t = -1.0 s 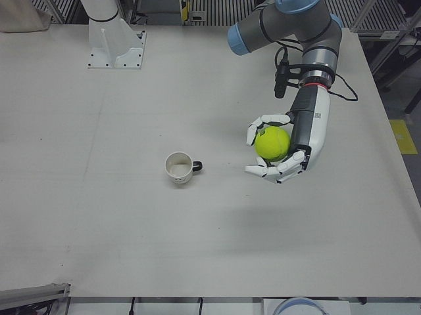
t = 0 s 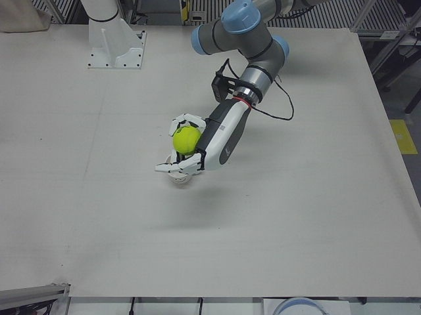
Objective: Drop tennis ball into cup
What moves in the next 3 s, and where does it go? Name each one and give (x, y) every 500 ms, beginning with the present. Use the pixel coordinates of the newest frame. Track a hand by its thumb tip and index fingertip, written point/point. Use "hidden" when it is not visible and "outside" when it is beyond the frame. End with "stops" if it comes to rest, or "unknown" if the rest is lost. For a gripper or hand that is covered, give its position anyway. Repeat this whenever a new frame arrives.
yellow-green tennis ball: (187, 140) (183, 141) (179, 142) (176, 147) (178, 158) (180, 168) (181, 170)
white five-fingered robot hand: (171, 135)/(156, 169) (167, 135)/(153, 170) (164, 136)/(150, 171) (160, 134)/(150, 175) (158, 127)/(154, 182) (160, 122)/(164, 192) (175, 125)/(199, 215)

